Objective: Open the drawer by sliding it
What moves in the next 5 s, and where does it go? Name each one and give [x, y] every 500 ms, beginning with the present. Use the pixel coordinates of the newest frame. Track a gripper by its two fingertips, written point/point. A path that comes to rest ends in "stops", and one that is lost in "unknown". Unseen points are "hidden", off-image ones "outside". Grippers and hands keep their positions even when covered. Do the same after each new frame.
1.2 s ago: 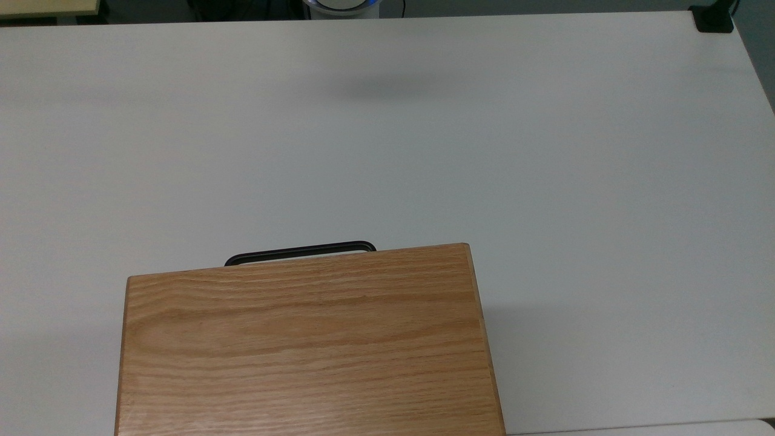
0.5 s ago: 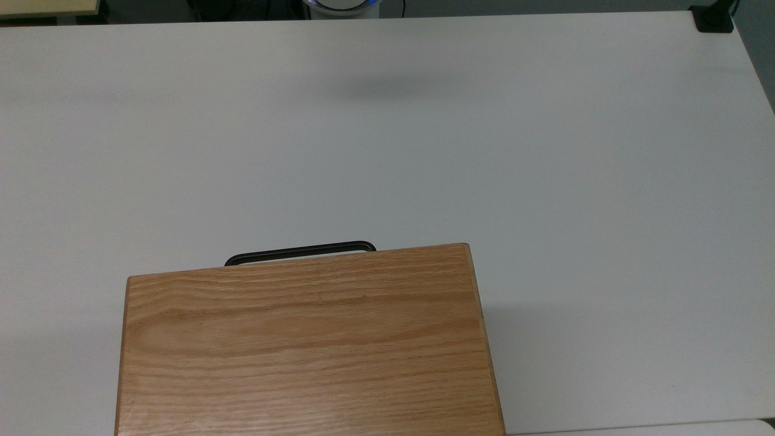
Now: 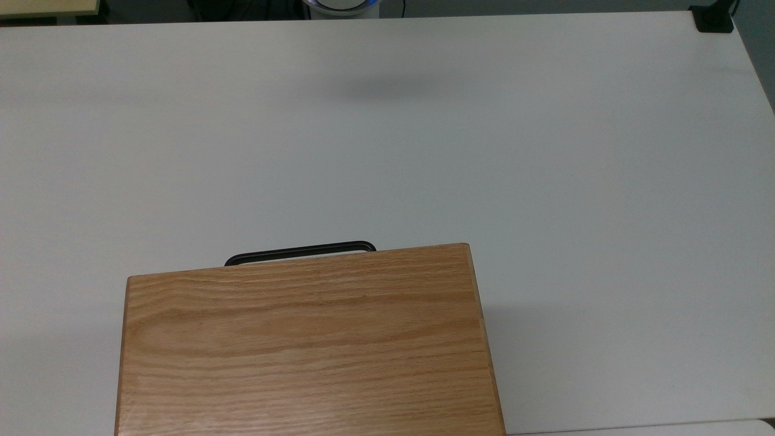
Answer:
wooden drawer with black handle: [311, 361] [311, 361] [311, 361] [311, 361] [311, 361] [311, 361] [311, 361] [311, 361] [310, 359] [309, 354] [305, 296]
gripper: outside outside outside [284, 23]/[351, 26] [296, 111]/[361, 125] [307, 162]/[334, 201] [308, 193]/[307, 226] [312, 230]/[310, 261] [298, 256]/[297, 263] [296, 253]/[296, 259] [291, 192]/[291, 197]

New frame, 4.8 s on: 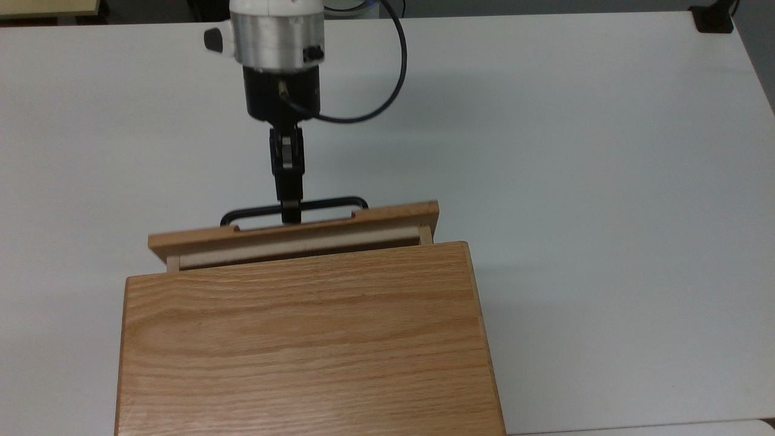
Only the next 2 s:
wooden drawer with black handle: [306, 317] [302, 251] [298, 197] [298, 187] [298, 187]
gripper: [292, 216]/[292, 222] [289, 155]/[289, 160] [287, 111]/[288, 115] [289, 85]/[296, 96] [291, 20]/[330, 36]

